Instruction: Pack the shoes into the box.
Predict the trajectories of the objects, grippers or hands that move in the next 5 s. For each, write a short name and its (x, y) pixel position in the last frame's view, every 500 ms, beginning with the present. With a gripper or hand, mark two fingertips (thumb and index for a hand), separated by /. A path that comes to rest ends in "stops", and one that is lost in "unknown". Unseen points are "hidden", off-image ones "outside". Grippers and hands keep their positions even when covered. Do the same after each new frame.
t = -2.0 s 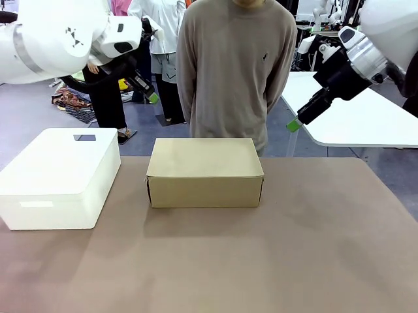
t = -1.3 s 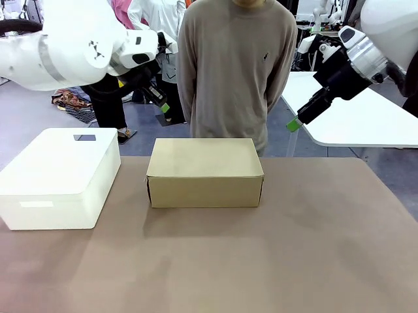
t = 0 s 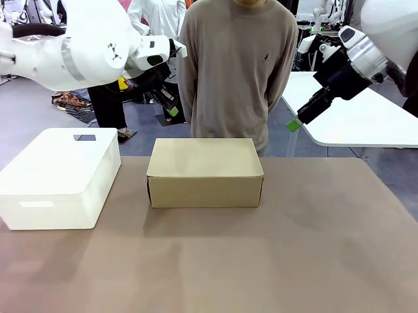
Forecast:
robot's left gripper: (176, 113)/(176, 112) (185, 118)/(185, 117) (198, 129)/(198, 129) (200, 133)/(200, 133) (200, 137)/(200, 137) (200, 139)/(200, 139) (202, 133)/(202, 133) (202, 130)/(202, 130) stops

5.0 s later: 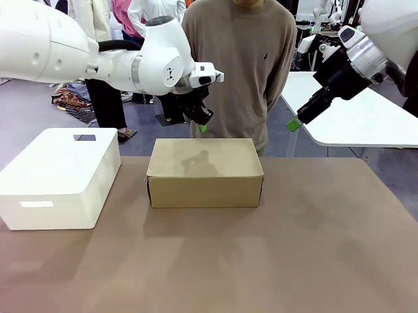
brown cardboard shoe box: (205, 173) (205, 173) (205, 173) (205, 173) (205, 173) (205, 173) (205, 173) (256, 148) (308, 124) (339, 110) (339, 111)
hand on the left: outside outside outside outside outside outside (163, 142)/(150, 158) (224, 130)/(223, 144) (286, 119)/(295, 129) (311, 117)/(323, 124) (283, 126)/(283, 132)
hand on the right: outside outside outside outside outside outside (253, 143)/(262, 164) (275, 119)/(280, 136) (298, 95)/(299, 108) (304, 84)/(302, 94) (286, 94)/(282, 102)
robot's left gripper: (204, 129)/(204, 129) (193, 123)/(189, 120) (179, 122)/(167, 112) (169, 118)/(153, 103) (155, 105)/(140, 93) stops

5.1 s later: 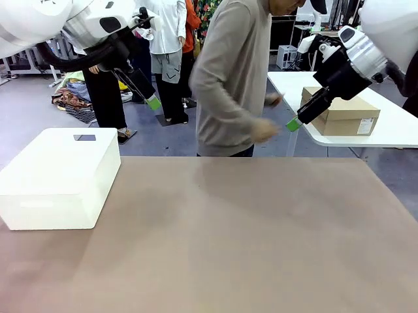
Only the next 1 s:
hand on the left: (278, 128)/(275, 134) (204, 138)/(199, 140) (297, 119)/(295, 132)

